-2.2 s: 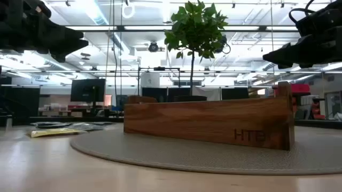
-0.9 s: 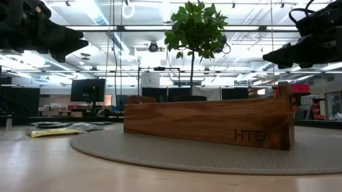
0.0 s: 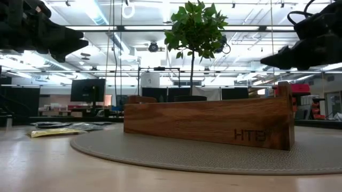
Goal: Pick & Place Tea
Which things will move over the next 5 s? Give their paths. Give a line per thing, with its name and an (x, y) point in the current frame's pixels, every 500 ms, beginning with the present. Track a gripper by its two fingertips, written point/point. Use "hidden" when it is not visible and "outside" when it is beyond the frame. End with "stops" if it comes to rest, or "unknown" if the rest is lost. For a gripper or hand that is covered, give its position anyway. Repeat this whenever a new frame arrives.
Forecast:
robot's left gripper: (88, 43)/(83, 36) (88, 45)/(83, 34) (88, 45)/(84, 36) (88, 47)/(83, 38) (88, 48)/(83, 39) (88, 50)/(83, 41) (89, 56)/(85, 50) (89, 60)/(85, 53) stops
robot's right gripper: (264, 62)/(260, 63) (267, 56)/(262, 61) (257, 61)/(258, 68) (257, 52)/(257, 56) (259, 58)/(262, 62) (259, 56)/(258, 60) (272, 34)/(263, 42) (258, 30)/(251, 36) (297, 47)/(284, 56) outside outside

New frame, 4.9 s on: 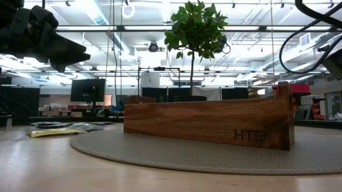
light orange tea bag: hidden hidden hidden hidden (244, 43) (210, 24) (206, 17) (203, 15) (199, 17) (196, 16) (183, 8)
robot's left gripper: (89, 59)/(85, 53) (89, 59)/(85, 53) (88, 50)/(80, 43) (90, 35)/(81, 32) (97, 26)/(90, 25) (113, 31)/(107, 28) (147, 26)/(140, 20) (175, 21)/(169, 13) (188, 16)/(181, 8) (184, 10)/(184, 10) outside
robot's right gripper: outside outside outside (315, 47)/(315, 47) (235, 31)/(235, 31) (207, 4)/(207, 4) (209, 0)/(209, 0) outside (201, 3)/(201, 3) outside/(199, 2) outside

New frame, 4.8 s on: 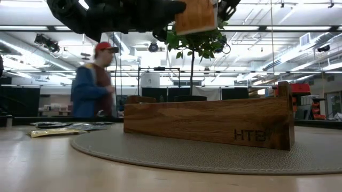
light orange tea bag: (196, 13) (162, 0) (160, 0) (158, 0) (158, 0) (170, 3) (199, 11) (225, 21) (239, 40) (250, 65) (252, 91)
robot's left gripper: (184, 6)/(184, 6) outside outside outside outside outside (154, 17)/(147, 7) (147, 36)/(140, 28) (139, 35)/(133, 28) stops
robot's right gripper: outside outside/(197, 1) outside/(188, 1) outside outside outside outside outside (248, 20)/(248, 20) (255, 46)/(255, 46) (256, 74)/(256, 74)

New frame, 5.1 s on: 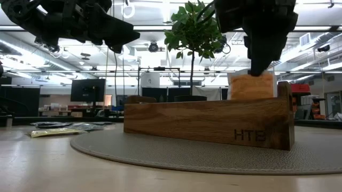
light orange tea bag: (252, 96) (252, 99) (253, 100) (250, 109) (250, 113) stops
robot's right gripper: (256, 77)/(256, 77) (252, 79)/(252, 81) (257, 73)/(255, 81) (253, 77)/(253, 78) (236, 80)/(237, 79) (237, 104)/(235, 99) (238, 117)/(234, 112) (233, 120)/(228, 115) (234, 132)/(229, 127) (230, 131)/(229, 130) (231, 117)/(231, 117)

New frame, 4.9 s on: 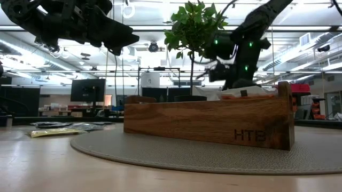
orange tea bag: hidden hidden (231, 81) (237, 72) (245, 60) (251, 61) (252, 72) (251, 81) (248, 93) (249, 108) (249, 108)
robot's left gripper: (138, 38)/(132, 31) (138, 38)/(132, 31) (138, 40)/(131, 32) (138, 42)/(131, 35) (137, 44)/(130, 37) (136, 48)/(129, 41) (135, 50)/(128, 43) stops
robot's right gripper: (230, 120)/(230, 120) (236, 107)/(236, 107) (239, 77)/(239, 77) (247, 37)/(247, 37) (256, 18)/(256, 18) (256, 34)/(256, 34) (261, 54)/(261, 54) (248, 56)/(249, 58) (239, 50)/(245, 61) (222, 53)/(231, 73) (227, 86)/(227, 88)

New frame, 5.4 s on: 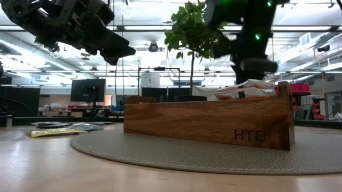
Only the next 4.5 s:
robot's right gripper: (242, 101)/(239, 97) (242, 105)/(240, 99) (235, 85)/(237, 84) (241, 71)/(244, 73) (246, 88)/(249, 88) (241, 101)/(245, 97) (237, 110)/(243, 105) (231, 119)/(236, 113) (233, 119)/(237, 115) (236, 128)/(239, 123)

